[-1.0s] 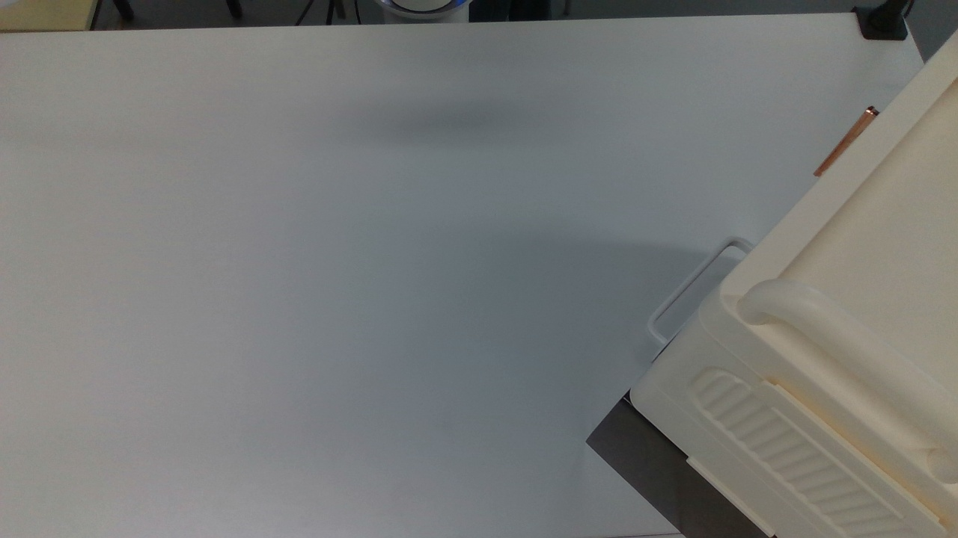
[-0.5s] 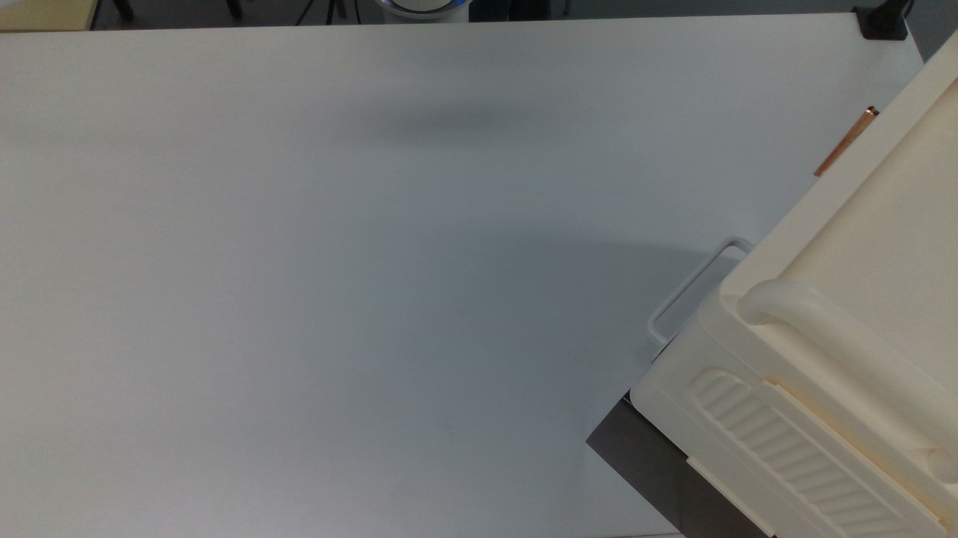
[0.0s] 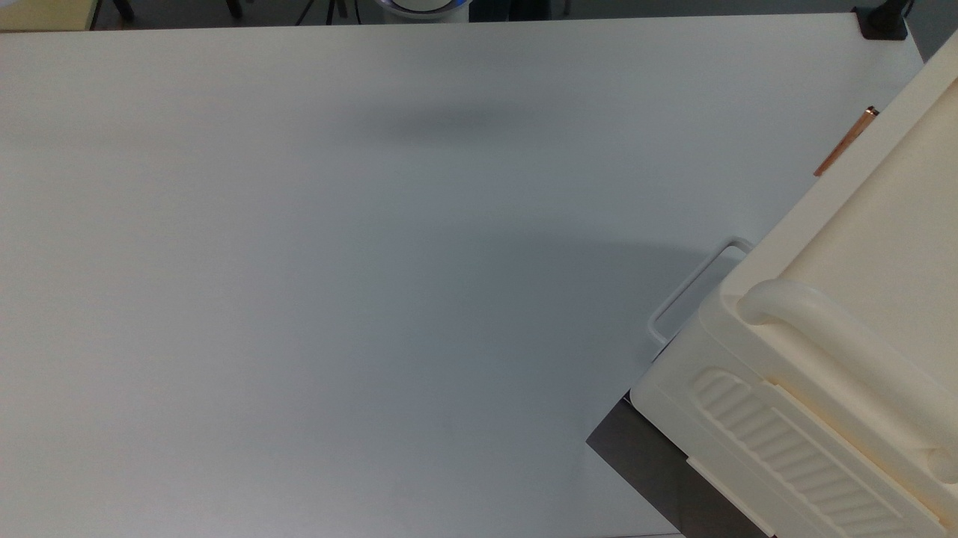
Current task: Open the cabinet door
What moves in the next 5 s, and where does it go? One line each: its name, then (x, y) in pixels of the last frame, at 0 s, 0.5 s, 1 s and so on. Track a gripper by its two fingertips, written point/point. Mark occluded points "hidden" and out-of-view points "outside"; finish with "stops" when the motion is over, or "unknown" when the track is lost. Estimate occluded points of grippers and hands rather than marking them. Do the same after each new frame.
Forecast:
gripper: (261, 2)/(346, 16) (271, 18)/(356, 26) (427, 66)/(513, 46) (558, 100)/(636, 61) (692, 115)/(753, 71) (780, 98)/(830, 54) (803, 120)/(842, 83) (835, 150)/(871, 118) (844, 146)/(866, 125) (844, 145)/(862, 130) (845, 144)/(856, 136)

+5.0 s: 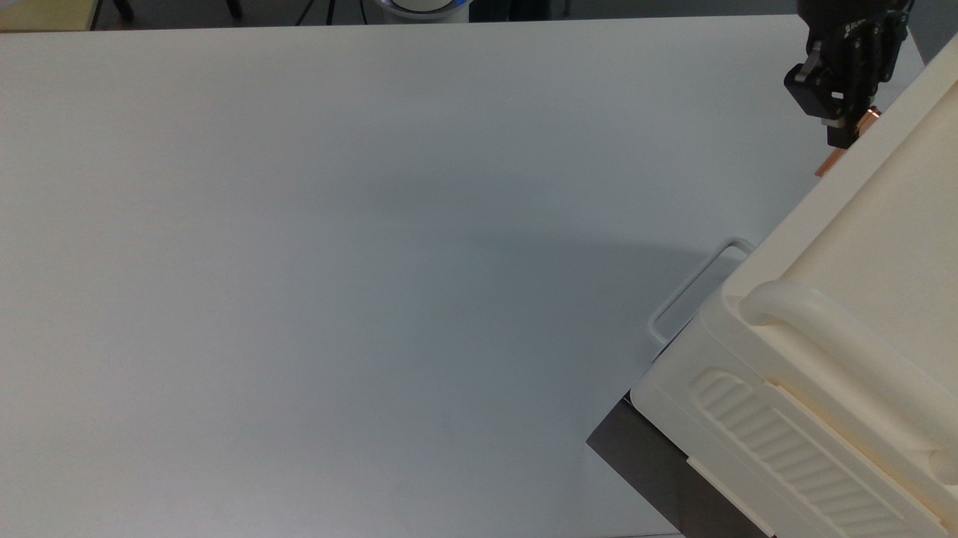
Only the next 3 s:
cream cabinet door with copper handle: (784, 226) (780, 223) (752, 206) (718, 195) (689, 188) (674, 188) (666, 190)
gripper: (845, 144)/(856, 136) (840, 142)/(849, 134) (774, 113)/(784, 105) (609, 87)/(659, 53) (424, 7)/outside outside outside

